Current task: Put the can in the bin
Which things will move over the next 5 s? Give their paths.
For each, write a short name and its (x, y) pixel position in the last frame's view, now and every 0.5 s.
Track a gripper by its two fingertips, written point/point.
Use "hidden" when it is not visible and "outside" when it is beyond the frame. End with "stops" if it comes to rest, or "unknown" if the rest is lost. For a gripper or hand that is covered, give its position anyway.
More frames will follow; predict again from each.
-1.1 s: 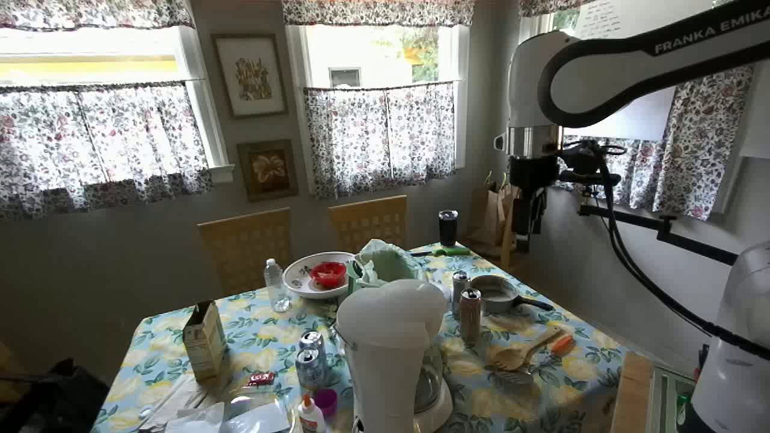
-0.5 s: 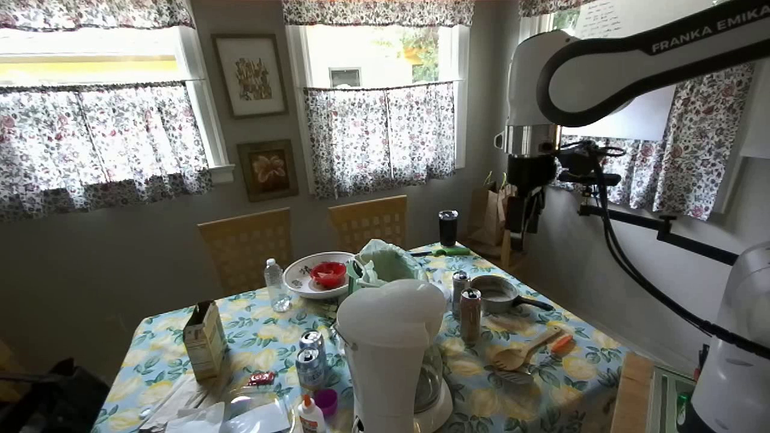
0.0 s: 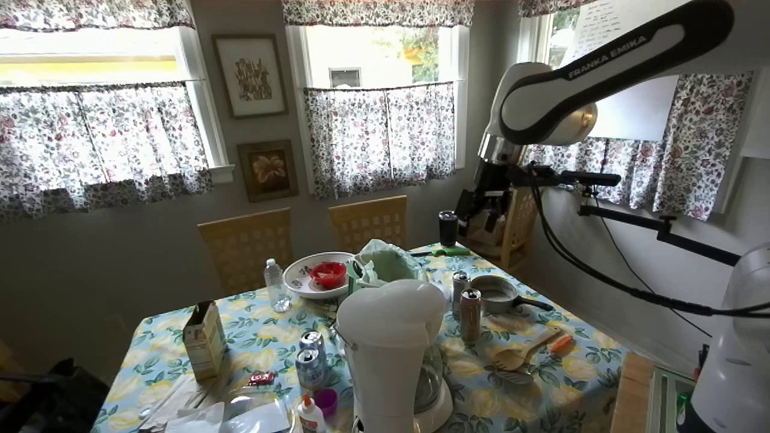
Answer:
tall pinkish-brown can: (470, 318) (470, 318) (470, 318) (470, 318) (470, 318) (470, 318) (470, 318) (471, 315) (472, 303) (473, 291) (468, 269)
gripper: (489, 231)/(464, 235) (476, 247)/(453, 253) (481, 263)/(460, 272) (483, 273)/(465, 284) (483, 280)/(465, 291) (482, 280)/(464, 292) (478, 285)/(461, 298) (476, 289)/(461, 301) (473, 291)/(463, 300) (472, 279)/(463, 288) (473, 244)/(465, 254)

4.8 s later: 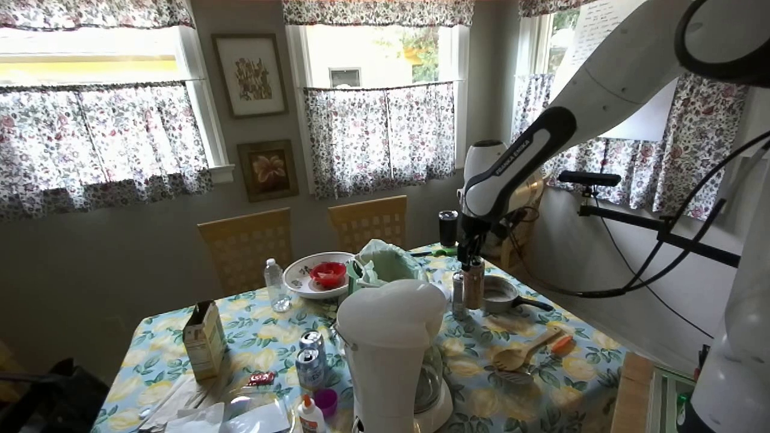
tall pinkish-brown can: (474, 284) (459, 248) (437, 221) (416, 204) (405, 197) (397, 193) hidden hidden hidden hidden hidden
gripper: (475, 259)/(466, 269) (465, 222)/(456, 232) (446, 192)/(437, 202) (426, 174)/(416, 182) (416, 167)/(405, 174) (408, 167)/(398, 174) (408, 165)/(395, 174) (410, 162)/(394, 173) (426, 175)/(408, 183) (458, 194)/(439, 202) (481, 230)/(461, 238)

